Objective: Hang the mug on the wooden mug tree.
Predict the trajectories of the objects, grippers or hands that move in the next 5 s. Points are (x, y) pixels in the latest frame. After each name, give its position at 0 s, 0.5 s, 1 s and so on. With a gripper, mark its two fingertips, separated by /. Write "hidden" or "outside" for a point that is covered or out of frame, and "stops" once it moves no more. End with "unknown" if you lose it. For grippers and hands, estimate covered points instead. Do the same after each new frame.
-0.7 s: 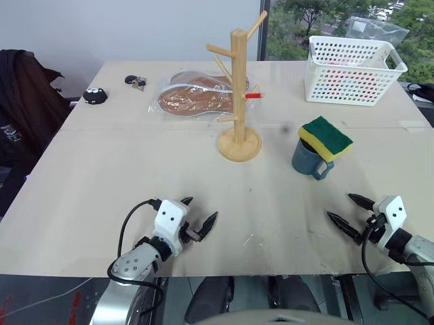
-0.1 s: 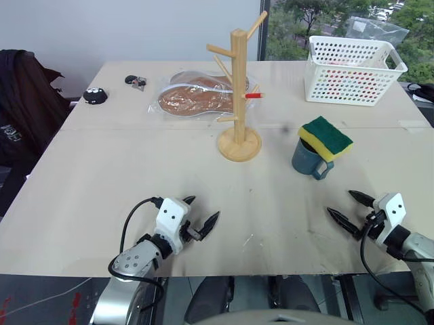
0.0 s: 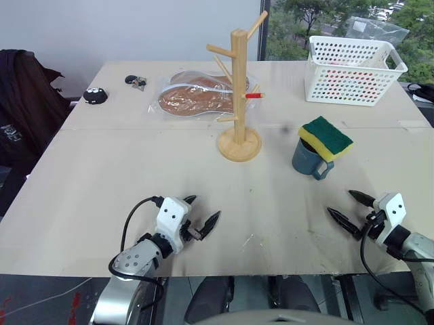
green and yellow sponge: (325, 138) (328, 138) (330, 138) (330, 138) (329, 137) (346, 140) (407, 165) (417, 189) (418, 199) stops
left gripper: (197, 195)/(221, 211) (214, 174)/(237, 195) (232, 153)/(253, 180) (243, 148)/(263, 179) (250, 146)/(270, 179) (263, 147)/(281, 183) (286, 160)/(299, 198) (290, 168)/(301, 204) (281, 166)/(294, 201) (266, 164)/(282, 196) (267, 164)/(283, 197)
right gripper: (327, 207)/(349, 190) (323, 179)/(344, 160) (318, 151)/(339, 131) (321, 142)/(339, 126) (325, 139)/(337, 130) (346, 141)/(352, 137) (404, 167)/(408, 165) (405, 179)/(408, 177) (367, 171)/(371, 170) (316, 174)/(320, 173) (316, 170)/(323, 167)

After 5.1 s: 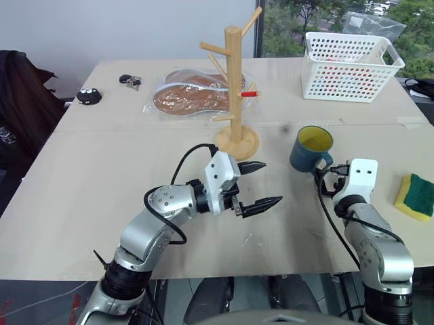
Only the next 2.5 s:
blue mug with yellow interior: (311, 150) (311, 160) (294, 143) (277, 127) (266, 123) (256, 113)
left gripper: (267, 165)/(283, 197) (264, 167)/(281, 200) (235, 140)/(260, 166) (214, 119)/(246, 139) (209, 123)/(242, 141) (206, 125)/(239, 144)
right gripper: (317, 169)/(324, 166) (327, 167)/(334, 164) (305, 132)/(310, 127) (283, 101)/(285, 96) (271, 98)/(273, 89) (263, 96)/(265, 71)

